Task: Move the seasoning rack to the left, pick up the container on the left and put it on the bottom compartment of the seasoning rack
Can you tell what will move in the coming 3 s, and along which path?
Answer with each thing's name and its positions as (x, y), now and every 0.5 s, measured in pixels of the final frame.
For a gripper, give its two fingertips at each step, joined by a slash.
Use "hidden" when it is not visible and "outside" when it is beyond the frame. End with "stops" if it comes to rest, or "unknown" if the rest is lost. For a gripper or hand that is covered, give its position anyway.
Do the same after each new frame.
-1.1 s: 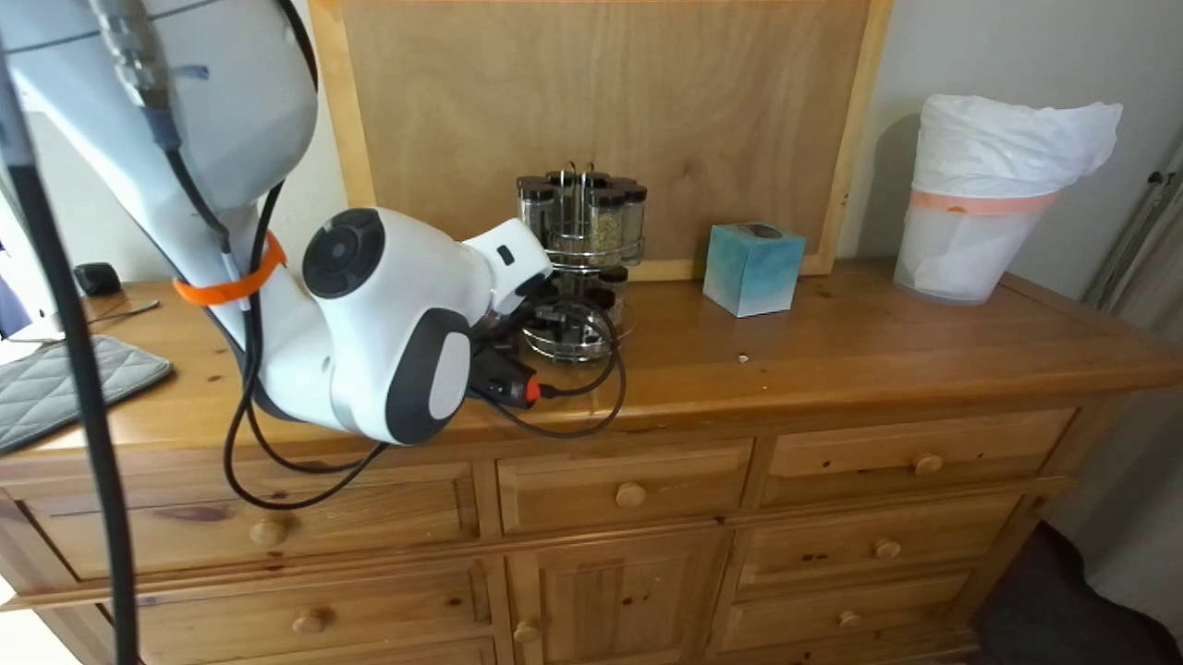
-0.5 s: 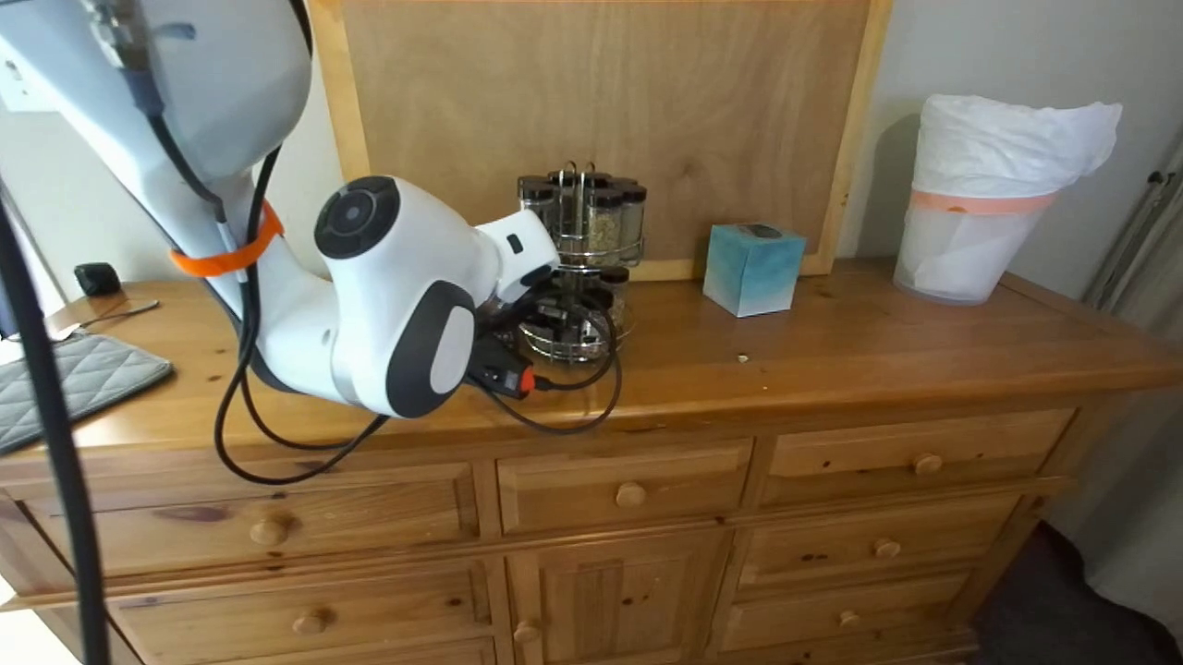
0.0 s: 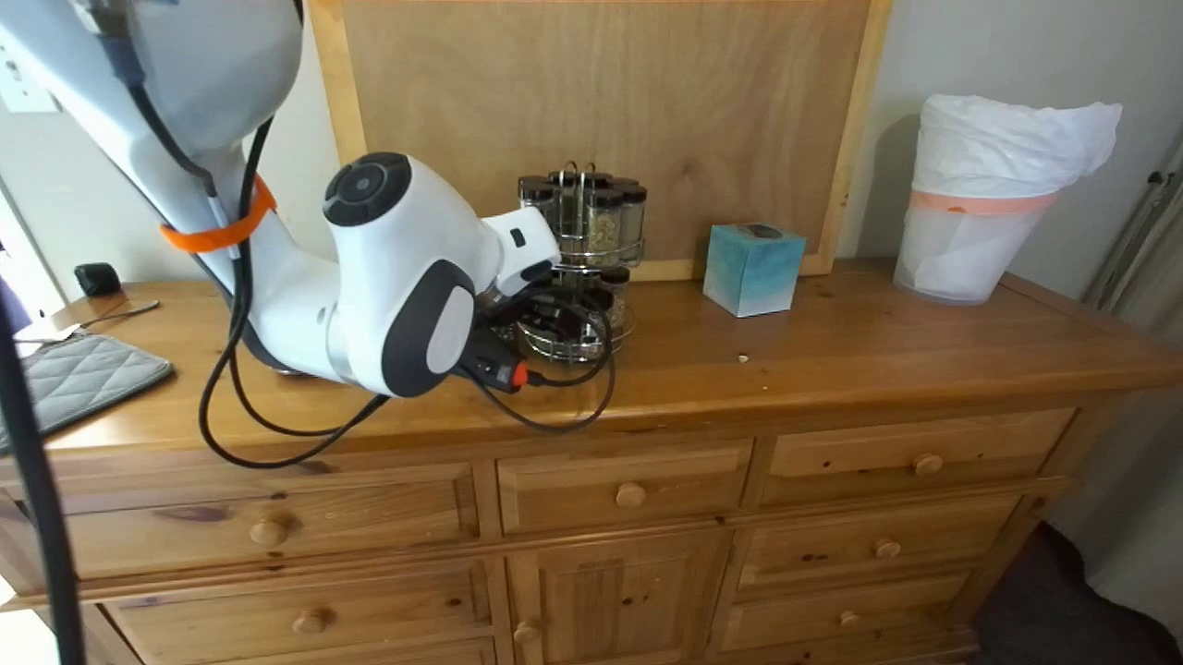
gripper: (567, 335)/(512, 320) (559, 321)/(503, 306) (552, 325)/(496, 311) (547, 337)/(490, 323) (530, 357)/(471, 343) (496, 354)/(427, 344) (410, 273)/(325, 269)

